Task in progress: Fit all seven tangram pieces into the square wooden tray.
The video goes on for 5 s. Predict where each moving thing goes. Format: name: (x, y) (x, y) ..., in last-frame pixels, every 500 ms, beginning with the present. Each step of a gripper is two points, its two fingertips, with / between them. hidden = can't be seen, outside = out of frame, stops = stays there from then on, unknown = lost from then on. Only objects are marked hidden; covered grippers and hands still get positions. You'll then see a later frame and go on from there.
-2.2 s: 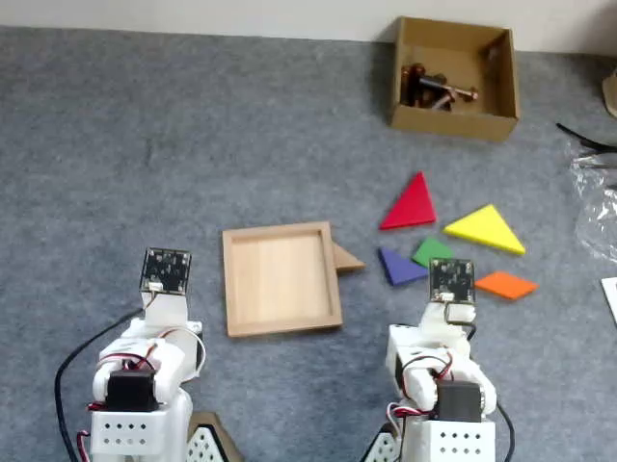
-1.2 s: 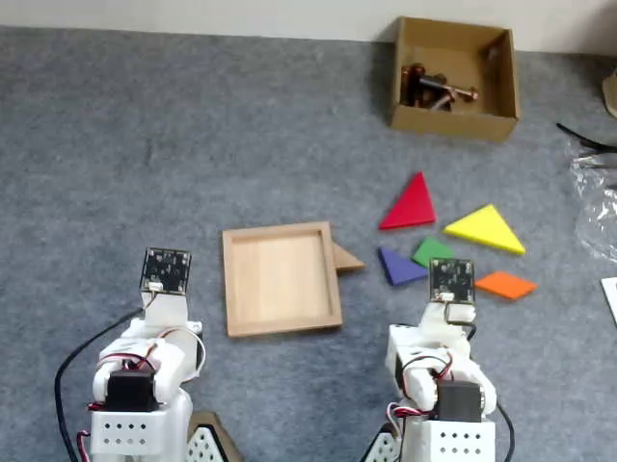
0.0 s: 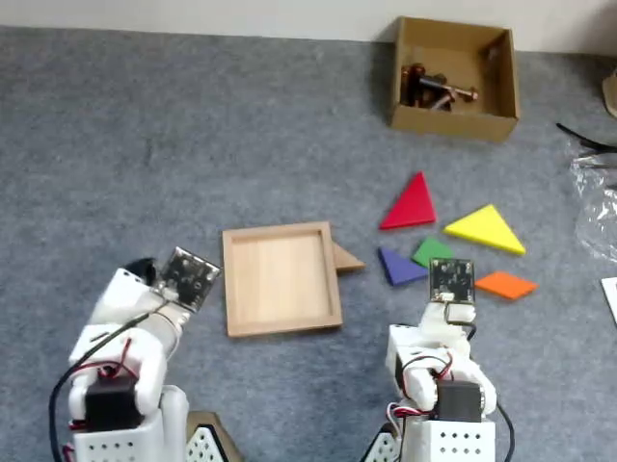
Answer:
left gripper: (145, 260)/(153, 264) (151, 281)/(160, 285) (155, 290)/(164, 294) (158, 296)/(168, 298) (159, 301)/(169, 303) (158, 304)/(167, 306) (156, 308)/(166, 309) (158, 312)/(167, 313) (164, 318)/(174, 320) (166, 328)/(175, 330) (166, 328)/(175, 330)
right gripper: (422, 333)/(432, 333) (422, 333)/(432, 333) (420, 328)/(432, 329) (418, 321)/(432, 323) (421, 315)/(436, 316) (433, 307)/(447, 308) (444, 299)/(458, 300) (456, 280)/(469, 281) (467, 244)/(480, 246) (468, 236)/(482, 239) (464, 222)/(480, 226)

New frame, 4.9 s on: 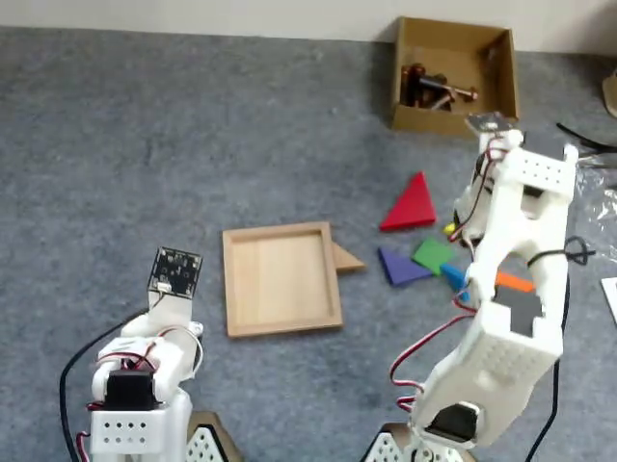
yellow triangle piece: (486, 230) (486, 230) (486, 230) (484, 236) (466, 241) (461, 239) (457, 238) (453, 236) (450, 234) (450, 229) (455, 218)
red triangle piece: (411, 206) (411, 206) (411, 206) (411, 206) (411, 206) (411, 206) (411, 206) (411, 206) (411, 206) (409, 200) (405, 184)
green square piece: (434, 255) (434, 255) (434, 255) (434, 255) (433, 256) (432, 256) (432, 256) (432, 256) (429, 254) (420, 248) (416, 245)
right gripper: (465, 225)/(480, 229) (461, 208)/(479, 213) (469, 218)/(496, 226) (469, 221)/(497, 230) (453, 231)/(490, 235) (451, 227)/(492, 217) (453, 230)/(489, 215) (456, 233)/(486, 213) (452, 235)/(482, 214) (438, 234)/(475, 220) (434, 231)/(474, 230)

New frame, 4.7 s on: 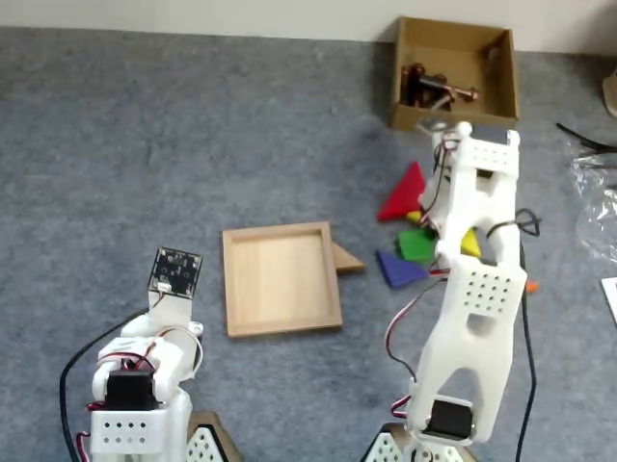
yellow triangle piece: (450, 226) (459, 213) (457, 210) (456, 209) (455, 207) (453, 206) (453, 206) (453, 205) (452, 201) stops
red triangle piece: (408, 196) (403, 175) stops
right gripper: (432, 233)/(472, 223) (436, 229)/(475, 234) (431, 223)/(470, 225) (428, 219)/(467, 219) (426, 218)/(465, 218) (424, 217)/(463, 216) (425, 216)/(463, 216) (426, 214)/(464, 215) (429, 200)/(467, 200) (429, 195)/(467, 195) (423, 204)/(462, 203)

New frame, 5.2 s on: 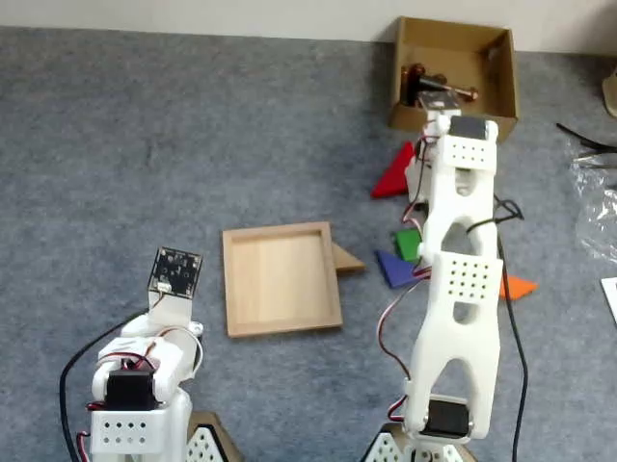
yellow triangle piece: (449, 200) (446, 200) (446, 200) (448, 200) (449, 199) (450, 194) (450, 187) (448, 182) (446, 176) stops
red triangle piece: (401, 174) (398, 174) (396, 174) (396, 174) (395, 174) (390, 174) stops
right gripper: (420, 209)/(460, 207) (420, 209)/(460, 207) (420, 209)/(460, 207) (424, 206)/(464, 206) (428, 205)/(467, 207) (435, 210)/(469, 212) (440, 213)/(470, 214) (443, 210)/(474, 212) (453, 201)/(483, 204) (440, 188)/(472, 189) (417, 171)/(452, 167)

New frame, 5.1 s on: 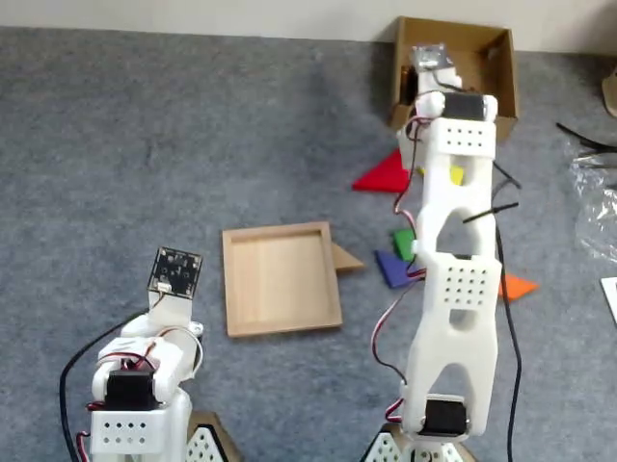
right gripper: (413, 167)/(448, 162) (421, 187)/(453, 169) (427, 199)/(458, 176) (430, 205)/(461, 183) (431, 206)/(460, 182) (431, 206)/(458, 182) (429, 206)/(455, 184) (427, 206)/(452, 185) (424, 205)/(449, 186) (420, 204)/(446, 188) (416, 209)/(444, 196)

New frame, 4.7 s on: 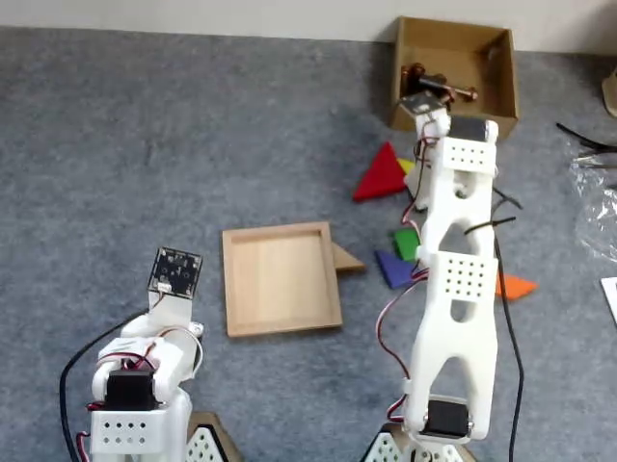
yellow triangle piece: (438, 178) (438, 178) (437, 178) (436, 179) (435, 181) (433, 183) (432, 185) (434, 189) (438, 201) (441, 218) (442, 223)
green square piece: (413, 244) (413, 244) (414, 259) (415, 271) stops
purple triangle piece: (398, 270) (398, 270) (393, 280) (389, 288) stops
right gripper: (417, 204)/(444, 190) (415, 212)/(443, 200) (412, 211)/(441, 198) (410, 205)/(439, 191) (408, 188)/(435, 172) (407, 182)/(437, 170) (415, 168)/(445, 163) (419, 177)/(450, 172) (429, 192)/(459, 190) (443, 207)/(472, 207) (455, 202)/(483, 205)

